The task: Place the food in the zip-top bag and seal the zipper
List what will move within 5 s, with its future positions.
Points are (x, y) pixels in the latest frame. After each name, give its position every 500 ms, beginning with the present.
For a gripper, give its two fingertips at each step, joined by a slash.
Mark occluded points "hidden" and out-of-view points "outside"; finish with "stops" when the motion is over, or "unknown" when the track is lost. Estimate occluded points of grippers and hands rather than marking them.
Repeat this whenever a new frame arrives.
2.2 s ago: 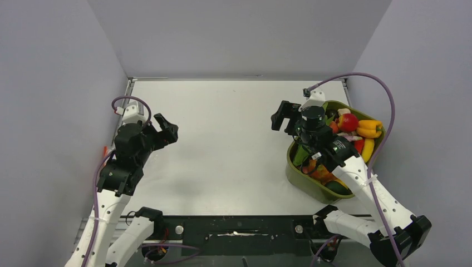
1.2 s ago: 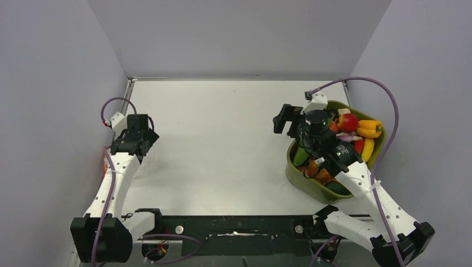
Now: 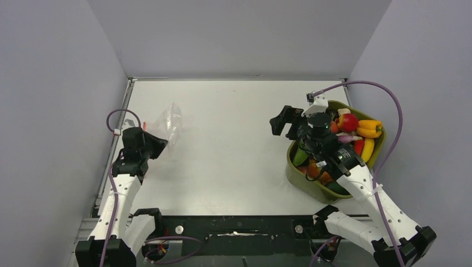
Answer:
clear zip-top bag with orange zipper: (160, 137) (195, 131) (202, 135) (205, 136) (214, 137) (225, 141) (229, 144) (236, 146) (245, 147) (248, 147) (249, 147)
left gripper: (167, 141)/(167, 143) (192, 135)/(192, 137) (199, 136)/(198, 139) (201, 138)/(201, 140) (202, 137)/(202, 140) (184, 128)/(198, 137) (156, 126)/(180, 134) (144, 133)/(168, 135) (141, 137)/(163, 136) stops
right gripper: (275, 134)/(290, 138) (251, 132)/(264, 139) (226, 131)/(239, 137) (217, 128)/(225, 132) (233, 128)/(235, 131) (239, 132)/(248, 135) (221, 142)/(235, 143) (216, 153)/(229, 154) (222, 159)/(231, 160) (223, 159)/(231, 160) (220, 164)/(228, 164)

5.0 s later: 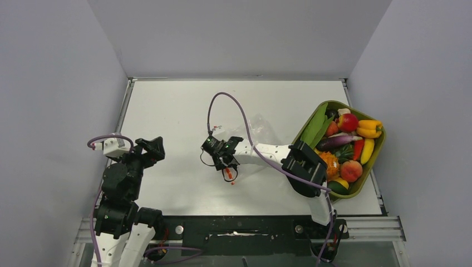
clear zip-top bag with orange zipper: (249, 148) (251, 147) (253, 146) (253, 146) (253, 146) (254, 145) (245, 145) (231, 146) (222, 148) (216, 149) (212, 141)
left gripper: (139, 139)/(161, 138) (139, 139)/(161, 138) (139, 139)/(162, 138) (152, 136)/(177, 142) (150, 137)/(176, 142) (150, 137)/(176, 143) (159, 135)/(187, 144) (167, 136)/(197, 146) (172, 137)/(202, 148) (194, 145)/(202, 150) (196, 141)/(196, 144)
right gripper: (220, 164)/(228, 164) (223, 164)/(230, 164) (226, 165)/(234, 165) (226, 160)/(236, 161) (227, 167)/(235, 167) (228, 168)/(234, 168) (224, 162)/(226, 163) (215, 159)/(216, 161) (210, 159)/(210, 161) (208, 160)/(208, 163) (221, 149)/(222, 152)

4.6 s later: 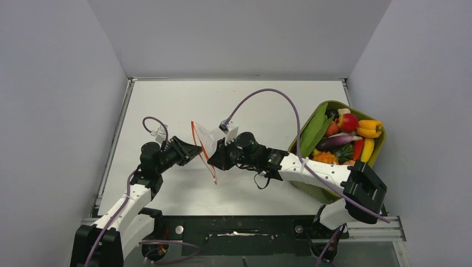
clear zip-top bag with orange zipper: (215, 150) (212, 138) (204, 142) (200, 140) (198, 136) (197, 137) (196, 143) (194, 147) stops
left gripper: (201, 148)/(202, 150) (194, 139)/(194, 141) (190, 137)/(190, 139) (190, 132)/(190, 135) (187, 131)/(187, 133) (185, 132)/(185, 135) (189, 138)/(189, 141) (191, 142)/(191, 144) stops
right gripper: (207, 161)/(208, 163) (226, 145)/(227, 148) (217, 142)/(225, 149) (196, 137)/(206, 146) (206, 139)/(210, 142) (211, 142)/(214, 144) (211, 141)/(223, 142) (242, 135)/(256, 139) (282, 130)/(294, 135) (306, 130)/(318, 134) (310, 133)/(321, 136)

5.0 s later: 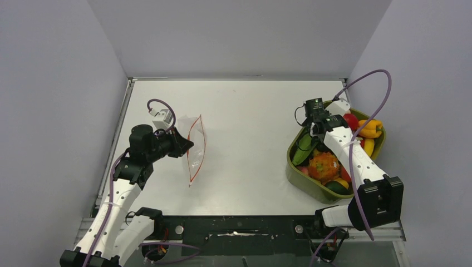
clear zip-top bag with orange zipper: (193, 149) (193, 149) (194, 150) (197, 150) (203, 152) (210, 153) (212, 153) (213, 154) (212, 159) (211, 165) (209, 167)
green leafy vegetable: (312, 133) (312, 135) (317, 133) (297, 116) (259, 113) (213, 122) (194, 124) (188, 131) (200, 145) (213, 159) (215, 165)
left gripper: (193, 143)/(193, 145) (194, 143)/(194, 145) (194, 144)/(194, 146) (197, 142)/(197, 144) (201, 143)/(201, 146) (205, 145)/(205, 147) stops
right gripper: (310, 133)/(322, 136) (312, 134)/(322, 137) (320, 131)/(325, 134) (298, 111)/(302, 123) (261, 111)/(267, 115) (219, 124)/(225, 117) (201, 126)/(207, 118) (194, 132)/(201, 124) (204, 140)/(212, 138) (214, 148)/(223, 151) (217, 157)/(225, 161)

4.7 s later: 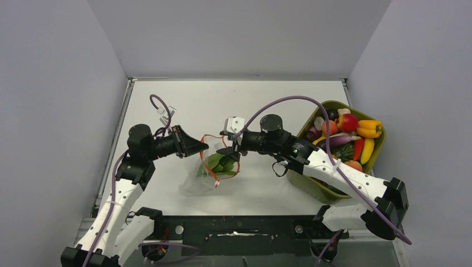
clear zip-top bag with orange zipper: (210, 167) (209, 167) (208, 166) (208, 165) (208, 162) (208, 159) (209, 155) (208, 155) (206, 156) (204, 157) (201, 162)
green leafy vegetable: (218, 164) (214, 165) (210, 165) (209, 160) (209, 153) (211, 153) (212, 157) (209, 159) (205, 162) (202, 166) (198, 169)
right gripper: (218, 151)/(227, 156) (216, 161)/(223, 164) (215, 169)/(220, 170) (217, 158)/(222, 160) (219, 147)/(222, 150) (217, 148)/(221, 152) (215, 155)/(219, 158) (210, 160)/(218, 163) (214, 157)/(225, 161) (230, 147)/(242, 151) (255, 141)/(268, 143)

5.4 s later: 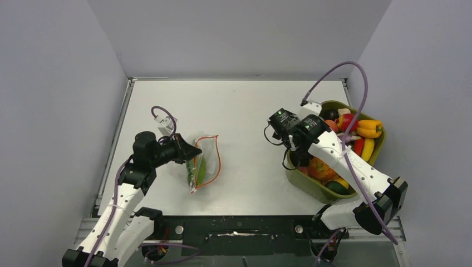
long purple eggplant: (339, 141) (339, 141) hidden hidden hidden hidden hidden (287, 124) (242, 142) (219, 160) (216, 158)
right gripper: (281, 138)/(295, 144) (307, 147)/(320, 150) (318, 143)/(330, 148) (327, 138)/(333, 148) (330, 138)/(335, 147) (330, 138)/(335, 147) (319, 131)/(328, 136) (277, 129)/(289, 132) (235, 144)/(247, 147) (214, 163)/(226, 161) (210, 160)/(223, 158)

